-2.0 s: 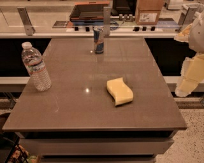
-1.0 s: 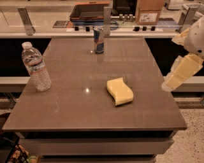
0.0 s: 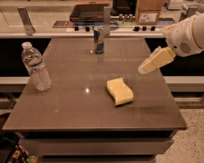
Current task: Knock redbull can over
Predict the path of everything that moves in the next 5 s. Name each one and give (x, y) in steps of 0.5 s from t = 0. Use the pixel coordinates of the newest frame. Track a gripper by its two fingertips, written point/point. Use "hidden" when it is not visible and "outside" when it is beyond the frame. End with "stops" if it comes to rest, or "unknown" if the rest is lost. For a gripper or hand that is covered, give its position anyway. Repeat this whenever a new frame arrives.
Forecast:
robot gripper: (141, 71)/(161, 31) (130, 64)/(152, 26) (123, 61)/(143, 27) (117, 58)/(136, 28) (113, 54)/(132, 27) (109, 50)/(128, 26) (103, 48)/(122, 27) (98, 46)/(117, 27) (96, 43)/(114, 25) (93, 42)/(111, 24) (92, 41)/(110, 24)

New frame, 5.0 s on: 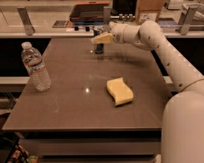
blue and silver Red Bull can: (99, 40) (99, 39) (99, 39) (99, 38) (98, 38) (100, 38) (104, 38) (108, 40) (112, 42) (114, 42) (116, 42)
robot gripper: (92, 41)/(110, 24) (93, 37)/(105, 27) (93, 36)/(102, 29) (93, 35)/(101, 29) (92, 35)/(100, 29) (94, 35)/(102, 29) (97, 35)/(105, 28) (100, 37)/(107, 30) (104, 40)/(109, 32) (105, 41)/(111, 33) (106, 41)/(112, 33)

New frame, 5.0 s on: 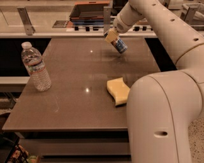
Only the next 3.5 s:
blue and silver Red Bull can: (116, 42) (113, 44) (110, 46) (109, 47) (108, 47) stops
robot gripper: (106, 41)/(112, 33) (104, 45)/(108, 36) (100, 49)/(105, 40) (99, 50)/(103, 41) (97, 50)/(102, 41) (96, 51)/(101, 42) (96, 51)/(101, 42) (92, 57)/(105, 37)

